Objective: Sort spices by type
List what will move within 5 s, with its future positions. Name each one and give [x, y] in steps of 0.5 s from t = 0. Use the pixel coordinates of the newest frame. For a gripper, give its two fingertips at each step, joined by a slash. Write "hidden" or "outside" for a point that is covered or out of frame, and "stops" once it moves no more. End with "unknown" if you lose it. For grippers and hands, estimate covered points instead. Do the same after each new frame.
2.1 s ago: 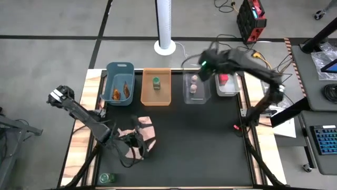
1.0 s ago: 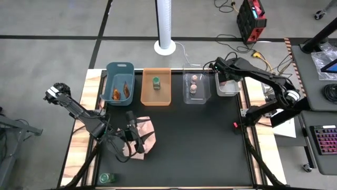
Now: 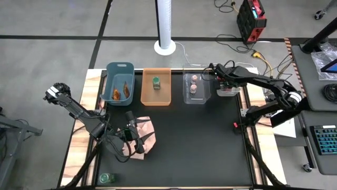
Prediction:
left gripper: [151, 119]/[155, 132] [151, 119]/[155, 132] [151, 119]/[155, 132] [152, 123]/[155, 136] [151, 140]/[147, 155] [137, 150]/[141, 163] [123, 160]/[133, 172] [112, 169]/[118, 181] [105, 173]/[110, 184] stops
right gripper: [226, 90]/[227, 82] [227, 91]/[227, 83] [226, 92]/[227, 81] [224, 90]/[225, 77] [213, 96]/[221, 83] [202, 106]/[212, 99] [192, 115]/[204, 112] [188, 117]/[200, 114] [187, 118]/[199, 115] stops

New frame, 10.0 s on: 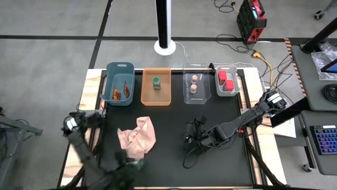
green-lidded spice jar: [137, 165] [154, 118] [155, 93] [156, 89] [156, 91] [156, 93] stops
left gripper: [136, 160]/[140, 168] [154, 114]/[155, 123] [156, 89]/[155, 97] [157, 86]/[156, 94] [157, 88]/[156, 95] [157, 89]/[155, 97] [157, 90]/[155, 98] [157, 90]/[155, 98] [157, 90]/[155, 99] [157, 88]/[155, 100] [157, 86]/[154, 100]
right gripper: [186, 122]/[197, 117] [194, 117]/[205, 111] [197, 109]/[207, 101] stops

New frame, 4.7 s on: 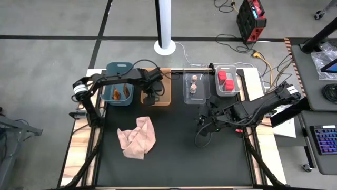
left gripper: [157, 87]/[154, 100] [157, 85]/[153, 100] [155, 88]/[153, 104] [155, 120]/[152, 138] [145, 115]/[142, 130] [133, 110]/[130, 124] [128, 109]/[125, 122] [132, 111]/[131, 124] [134, 111]/[133, 124] stops
right gripper: [197, 108]/[207, 99] [197, 107]/[207, 100] [189, 118]/[200, 107] [186, 130]/[191, 115] [190, 128]/[194, 111] [205, 121]/[205, 104] [220, 112]/[221, 96] [224, 110]/[227, 96] [223, 111]/[225, 97] [223, 112]/[224, 97] [222, 112]/[222, 97]

